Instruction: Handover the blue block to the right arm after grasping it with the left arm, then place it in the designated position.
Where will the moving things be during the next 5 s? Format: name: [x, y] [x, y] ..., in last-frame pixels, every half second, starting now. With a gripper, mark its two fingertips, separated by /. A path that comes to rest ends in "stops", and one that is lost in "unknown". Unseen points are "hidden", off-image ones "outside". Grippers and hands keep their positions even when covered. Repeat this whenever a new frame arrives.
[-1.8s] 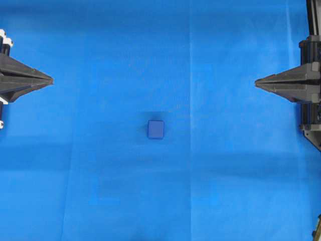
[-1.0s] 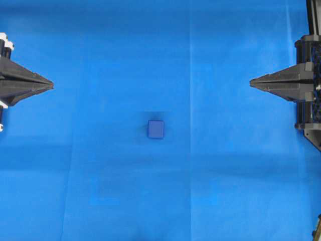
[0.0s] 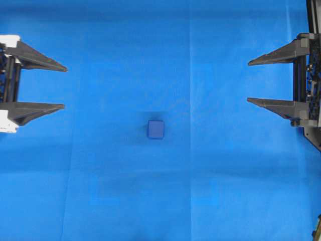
robot's left gripper: [67, 65]/[61, 110] [114, 66]/[110, 112] [165, 69]/[163, 115] [168, 74]/[168, 117] [164, 89]/[164, 130] [162, 96]/[162, 136] [162, 96]/[162, 136] [162, 96]/[162, 136] [160, 108]/[161, 144] [163, 118]/[163, 150] [163, 120]/[163, 151]
robot's right gripper: [252, 105]/[250, 59] [252, 103]/[251, 57] [251, 104]/[249, 58] [250, 104]/[248, 58] [250, 104]/[248, 58] [249, 104]/[247, 59] [249, 104]/[247, 59] [249, 104]/[247, 59] [246, 105]/[244, 60] [243, 106]/[242, 62] [243, 106]/[241, 62]

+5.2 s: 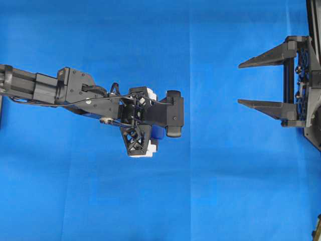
blue block: [156, 130] [156, 130] [156, 129] [155, 126] [155, 118] [154, 110] [150, 105] [144, 101] [137, 97] [120, 92] [119, 92]
robot's left gripper: [163, 120]/[163, 151] [163, 128]/[163, 146] [162, 128]/[162, 146] [162, 123]/[162, 142] [162, 106]/[161, 129] [162, 101]/[161, 124] [162, 101]/[161, 124] [161, 100]/[160, 124] [153, 92]/[151, 117] [127, 82]/[124, 108] [127, 82]/[124, 108]

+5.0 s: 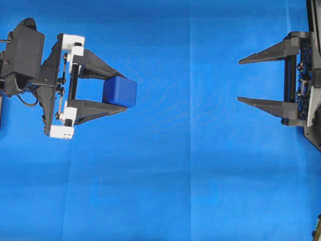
robot's left gripper: [127, 82]/[124, 108] [127, 82]/[124, 108] [127, 81]/[124, 107] [127, 81]/[124, 107] [127, 81]/[124, 107] [127, 81]/[124, 107] [127, 81]/[124, 107] [127, 81]/[124, 107] [127, 76]/[125, 102] stops
robot's right gripper: [242, 105]/[241, 58] [244, 103]/[247, 55] [241, 99]/[248, 69] [240, 99]/[246, 71] [240, 99]/[246, 71] [240, 99]/[246, 71] [223, 98]/[224, 71] [171, 96]/[164, 68] [128, 95]/[114, 66] [122, 95]/[108, 67] [121, 93]/[112, 77]

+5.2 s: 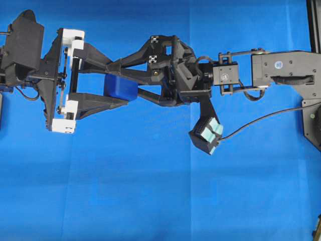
blue block: [121, 86] [122, 87] [130, 89] [167, 85] [189, 81] [194, 79] [198, 77] stops
robot's left gripper: [127, 75]/[125, 100] [128, 68]/[125, 106] [128, 60]/[125, 107] [117, 59]/[114, 105] [107, 58]/[103, 105] stops
robot's right gripper: [121, 93]/[112, 77] [122, 93]/[112, 77] [124, 93]/[114, 78] [167, 89]/[160, 73] [196, 82]/[190, 65] [196, 85]/[191, 64] [196, 91]/[194, 63] stops

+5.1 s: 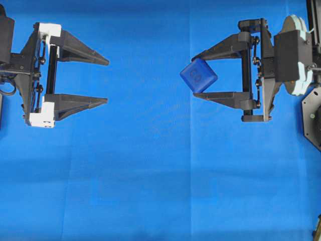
blue block: [199, 76] [209, 86] [212, 88] [212, 88] [212, 88] [206, 90] [187, 100] [166, 112] [155, 119] [150, 121] [150, 123]
robot's right gripper: [196, 91]/[196, 64] [211, 101]/[211, 77] [212, 101]/[212, 78] [212, 101]/[212, 78] [212, 101]/[212, 78] [210, 103]/[210, 79] [184, 114]/[184, 92] [167, 126]/[168, 107] [158, 132]/[158, 113] [152, 134]/[152, 116] [152, 137]/[152, 118]

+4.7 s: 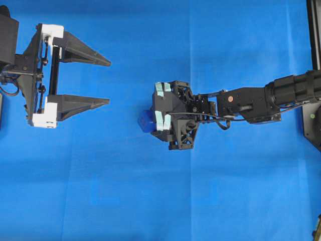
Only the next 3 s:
blue block: [149, 122] [150, 123] [156, 124] [162, 125] stops
robot's right gripper: [152, 134]/[152, 116] [152, 141]/[152, 114] [154, 140]/[155, 112] [164, 128]/[164, 94] [195, 116]/[193, 78] [207, 112]/[205, 74] [216, 98]/[214, 58]

